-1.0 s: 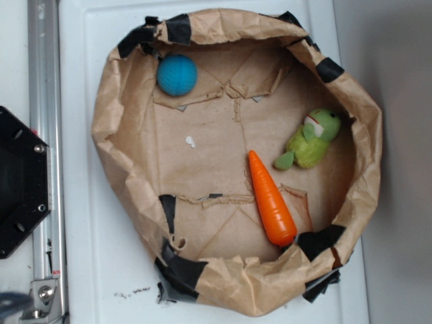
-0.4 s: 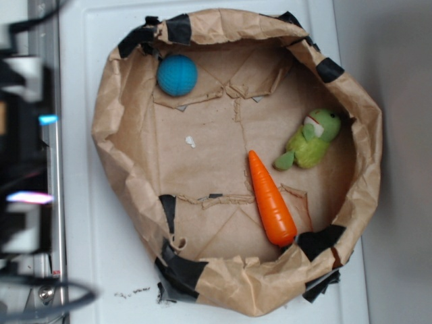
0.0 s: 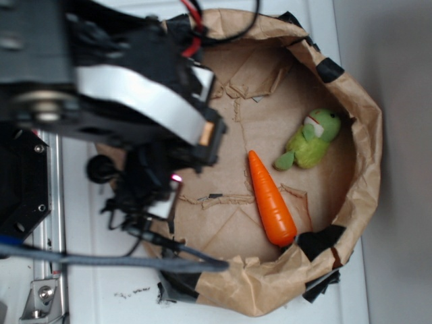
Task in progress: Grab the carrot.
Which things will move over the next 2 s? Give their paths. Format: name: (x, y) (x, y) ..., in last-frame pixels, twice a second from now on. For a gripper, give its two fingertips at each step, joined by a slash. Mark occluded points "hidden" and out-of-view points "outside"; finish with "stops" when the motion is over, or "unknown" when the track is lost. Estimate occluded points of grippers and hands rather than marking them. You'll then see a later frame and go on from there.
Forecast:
orange toy carrot: (273, 208) (273, 208) (273, 208) (272, 199) (270, 154)
black robot gripper: (177, 174)/(196, 115) (253, 205)/(285, 165) (248, 208)/(292, 188) (257, 205)/(283, 191) (262, 167)/(273, 140)

